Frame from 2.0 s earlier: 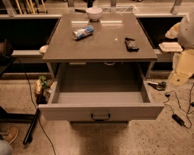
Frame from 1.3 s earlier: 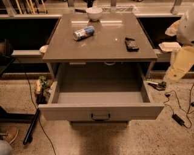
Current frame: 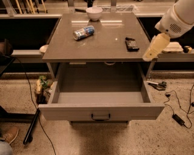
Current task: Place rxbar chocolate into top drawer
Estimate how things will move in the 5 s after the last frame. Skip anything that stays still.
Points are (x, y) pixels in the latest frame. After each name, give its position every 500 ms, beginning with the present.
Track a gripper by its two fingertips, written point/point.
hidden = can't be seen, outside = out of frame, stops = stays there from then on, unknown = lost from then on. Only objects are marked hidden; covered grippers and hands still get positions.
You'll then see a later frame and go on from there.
robot gripper: (145, 60)/(145, 56) (135, 49)/(135, 46) (132, 47)/(133, 45) (130, 47)/(134, 44) (123, 45)/(137, 42) (121, 46)/(144, 43) (119, 46)/(151, 43) (119, 47)/(148, 44) (122, 46)/(143, 44) (124, 46)/(139, 45) (126, 45)/(138, 43)

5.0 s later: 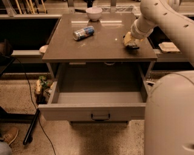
black rxbar chocolate bar: (131, 42) (130, 40) (127, 42) (125, 51) (125, 66) (122, 76) (119, 87) (117, 88) (115, 91) (115, 93) (115, 93)
robot gripper: (126, 45)/(138, 43) (125, 42)/(135, 40) (122, 45)/(132, 42) (121, 55)/(130, 51) (120, 72)/(129, 67) (117, 81)/(126, 76) (115, 91)/(123, 86) (113, 91)/(121, 87) (109, 92)/(124, 86) (105, 93)/(125, 84) (109, 90)/(121, 83)

